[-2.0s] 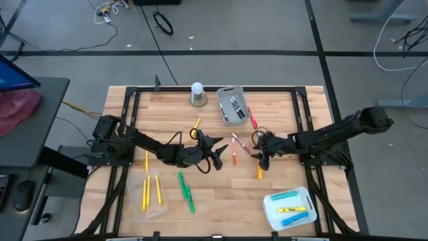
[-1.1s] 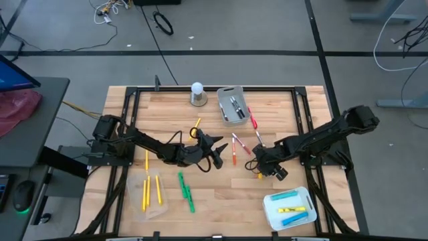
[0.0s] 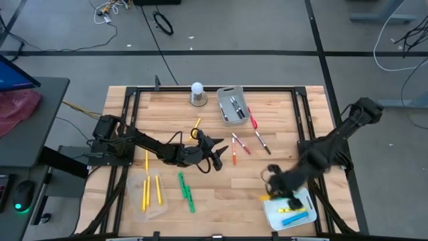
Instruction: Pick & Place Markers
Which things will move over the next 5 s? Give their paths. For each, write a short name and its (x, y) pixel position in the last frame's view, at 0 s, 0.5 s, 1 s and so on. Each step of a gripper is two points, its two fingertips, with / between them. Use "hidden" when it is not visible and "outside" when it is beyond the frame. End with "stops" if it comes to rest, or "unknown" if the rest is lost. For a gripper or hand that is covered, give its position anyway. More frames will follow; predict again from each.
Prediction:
orange highlighter: (272, 197) (279, 199) (284, 202) hidden (284, 200) stops
grey pen with black cap: (263, 143) (263, 143) (263, 143) (263, 143) (263, 143) (262, 142) (262, 142) (250, 130) (235, 114) (228, 108) (228, 109)
robot's right gripper: (271, 199)/(270, 197) (285, 210)/(284, 207) (284, 209)/(281, 201) (265, 194)/(263, 188) (258, 150)/(260, 144) (266, 147)/(269, 143) (266, 145)/(266, 144) (248, 124)/(248, 124) (236, 105)/(237, 104) (233, 109)/(234, 108) (228, 104)/(232, 100)

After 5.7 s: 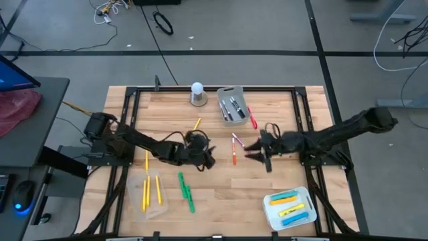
thin yellow marker: (195, 129) (195, 130) (195, 131) (196, 137) (175, 173) (152, 191) (147, 190) stops
robot's left gripper: (210, 140)/(215, 145) (190, 127)/(198, 130) (192, 130)/(195, 131) (196, 139)/(197, 140) (175, 177)/(176, 178) (144, 200)/(146, 200) (145, 189)/(150, 190) (150, 169)/(157, 172) (158, 142)/(163, 145) (199, 134)/(203, 138) (203, 137)/(207, 140)
robot's right gripper: (244, 155)/(244, 150) (247, 154)/(247, 148) (247, 154)/(247, 148) (247, 154)/(247, 148) (247, 152)/(247, 147) (247, 149)/(247, 143) stops

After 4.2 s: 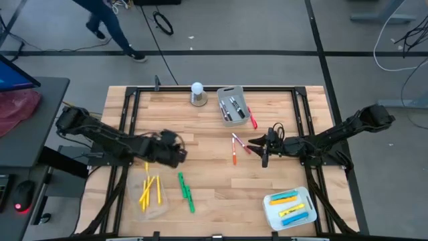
grey pen with pink cap: (241, 143) (241, 143) (241, 142) (241, 141) (249, 135) (237, 106) (234, 107) stops
robot's left gripper: (177, 141)/(182, 144) (202, 134)/(206, 137) stops
robot's right gripper: (247, 146)/(248, 141) (247, 149)/(250, 143) (244, 147)/(247, 142) (247, 144)/(248, 143) (244, 133)/(244, 132) (243, 108)/(243, 107) (236, 107)/(238, 106) (233, 108)/(237, 104) (246, 130)/(249, 123) (252, 147)/(254, 141) (260, 132)/(265, 128)

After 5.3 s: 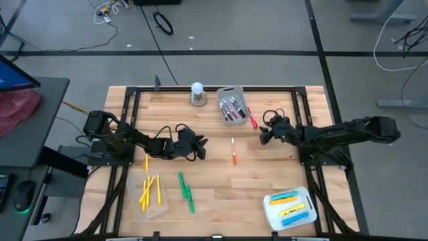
pink-red marker: (252, 118) (252, 118) (252, 118) (253, 117) (254, 112) (248, 122) (231, 152) (221, 166) stops
robot's left gripper: (204, 136)/(208, 139) (204, 136)/(207, 139) (204, 136)/(207, 138) (204, 136)/(207, 138) (204, 136)/(207, 139) (209, 137)/(212, 141) (223, 151)/(223, 158) (228, 158)/(228, 166) (228, 160)/(228, 167) (229, 162)/(228, 170) (231, 160)/(230, 173)
robot's right gripper: (259, 127)/(266, 123) (255, 126)/(261, 121) (251, 126)/(257, 122) (256, 124)/(258, 123) (260, 119)/(261, 118) (249, 121)/(250, 120) (234, 162)/(234, 160) (226, 169)/(225, 166) (229, 169)/(228, 166) (233, 169)/(232, 166) (229, 169)/(229, 166)

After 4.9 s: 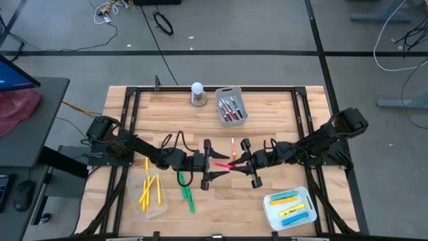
pink-red marker: (224, 165) (220, 165) (201, 168) (167, 191) (164, 191) (161, 192) (158, 195) (154, 199) stops
robot's left gripper: (230, 159)/(230, 173) (231, 165)/(231, 169) (212, 166)/(213, 169) (171, 195)/(173, 197) (165, 196)/(167, 198) (166, 195)/(168, 196) (159, 202)/(161, 203) (155, 201)/(158, 203) (137, 207)/(145, 211) (169, 159)/(174, 165) (171, 140)/(178, 145)
robot's right gripper: (229, 169)/(229, 166) (229, 169)/(228, 167) (231, 166)/(230, 159) stops

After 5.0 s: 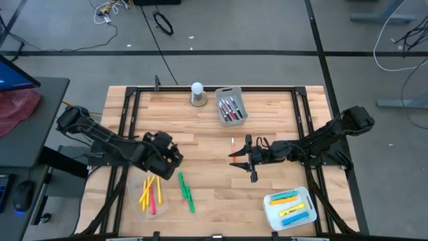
green highlighter: (183, 185) (183, 185) (183, 185) (183, 185) (180, 183) (187, 172) (205, 163) (217, 165) (228, 166) hidden hidden
robot's left gripper: (171, 140)/(178, 145) (177, 137)/(186, 143) (176, 167)/(185, 173) (178, 175)/(187, 181) (179, 173)/(185, 177) (190, 159)/(192, 161) (229, 146)/(231, 149) (237, 152)/(238, 155) (238, 154)/(238, 158) (237, 155)/(239, 166) (236, 158)/(237, 168)
robot's right gripper: (229, 164)/(229, 156) (231, 157)/(232, 150) (230, 156)/(230, 150) (230, 156)/(230, 150) (230, 156)/(230, 150) (230, 156)/(231, 150) (233, 164)/(234, 157) (225, 167)/(225, 157) (223, 168)/(223, 165) (252, 182)/(252, 180) (290, 204)/(290, 202)

